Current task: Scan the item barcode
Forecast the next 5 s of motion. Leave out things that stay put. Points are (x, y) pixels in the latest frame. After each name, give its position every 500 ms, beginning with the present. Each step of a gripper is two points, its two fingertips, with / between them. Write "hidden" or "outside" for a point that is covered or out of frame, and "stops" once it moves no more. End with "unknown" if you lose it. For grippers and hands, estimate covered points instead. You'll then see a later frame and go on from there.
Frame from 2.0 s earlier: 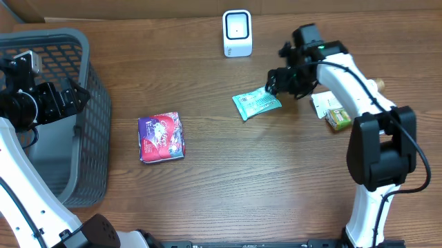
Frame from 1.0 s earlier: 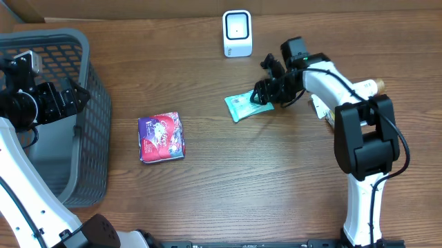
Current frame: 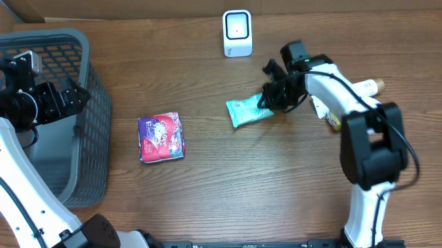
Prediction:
teal wipes packet: (250, 110) (247, 70) (256, 43) (252, 25) (249, 6) (246, 9) (240, 18) (222, 26) (235, 53) (295, 89) (346, 110)
robot's right gripper: (260, 103)/(261, 103) (262, 66)/(263, 66) (271, 41)/(272, 40) outside (253, 2)/(254, 1) (250, 14)/(250, 14) (248, 13)/(248, 12) (225, 23)/(225, 23) (238, 59)/(238, 58) (349, 82)/(349, 82) (367, 122)/(367, 122)

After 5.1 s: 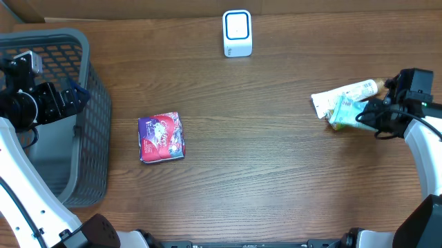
purple and pink liner pack: (161, 138) (161, 138) (161, 138) (161, 138) (161, 138) (161, 138) (173, 135) (197, 132) (204, 130) (209, 127) (228, 112)
robot's right gripper: (369, 115)/(369, 116) (360, 101)/(381, 110) (312, 65)/(336, 72) (193, 115)/(218, 104) (175, 136)/(197, 132) (174, 147)/(182, 145) (183, 146)/(183, 146) (214, 134)/(225, 132) (209, 117)/(230, 112) (212, 131)/(216, 131) (239, 111)/(239, 111)

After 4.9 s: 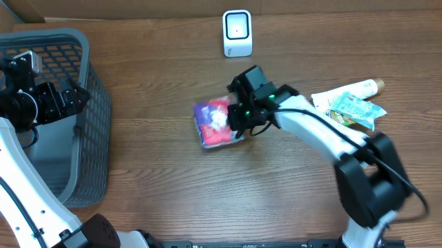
purple and pink liner pack: (218, 122) (257, 88) (252, 107) (241, 119) (233, 133) (233, 136) (233, 136) (232, 135) (231, 131) (232, 126) (232, 126)
robot's right gripper: (229, 122)/(230, 121) (270, 100)/(270, 100) (249, 116)/(253, 112) (219, 150)/(229, 133) (206, 139)/(224, 126) (250, 112)/(270, 115) (238, 149)/(240, 150) (241, 161)/(241, 161) (242, 149)/(242, 149) (249, 140)/(253, 141) (243, 114)/(263, 115)

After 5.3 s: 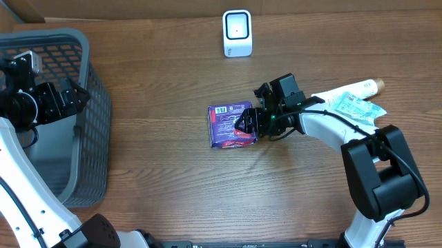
purple and pink liner pack: (233, 125) (235, 116) (237, 106) (239, 92) (243, 61) (247, 31) (251, 8) (251, 7) (253, 2) (249, 12) (249, 3)
robot's right gripper: (235, 127)/(253, 128) (233, 127)/(241, 129) (236, 127)/(237, 128) (258, 95)/(259, 95) (273, 78)/(275, 77) (258, 44)/(260, 43) (255, 9)/(257, 8) (255, 11)/(255, 10) outside (254, 14)/(254, 13) (254, 0)/outside

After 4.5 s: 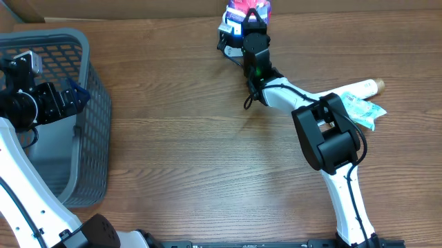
purple and pink liner pack: (249, 12) (249, 3) (234, 3) (234, 13) (255, 33) (361, 88) (397, 132) (388, 155) (385, 158) stops
robot's right gripper: (254, 14)/(254, 13) (254, 0)/outside outside (250, 12)/(250, 11) (284, 28)/(285, 27) (407, 97)/(408, 98) (396, 137)/(399, 144) (380, 108)/(393, 135) (330, 98)/(361, 112) (310, 124)/(346, 119) (320, 126)/(360, 123)

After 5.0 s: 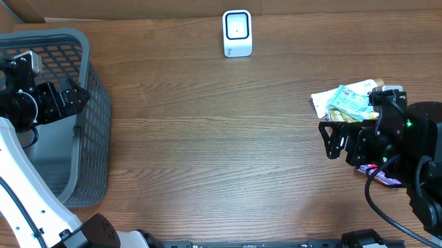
robot's left gripper: (50, 109)/(86, 96) (49, 109)/(86, 96) (49, 109)/(86, 96) (50, 109)/(86, 96) (50, 109)/(86, 96) (50, 109)/(86, 96) (90, 95)/(132, 95) (100, 127)/(150, 140) (126, 126)/(171, 146) (144, 134)/(183, 152) (144, 136)/(181, 149)
robot's right gripper: (320, 126)/(360, 123) (323, 107)/(365, 98) (323, 137)/(362, 129) (319, 144)/(355, 137) stops

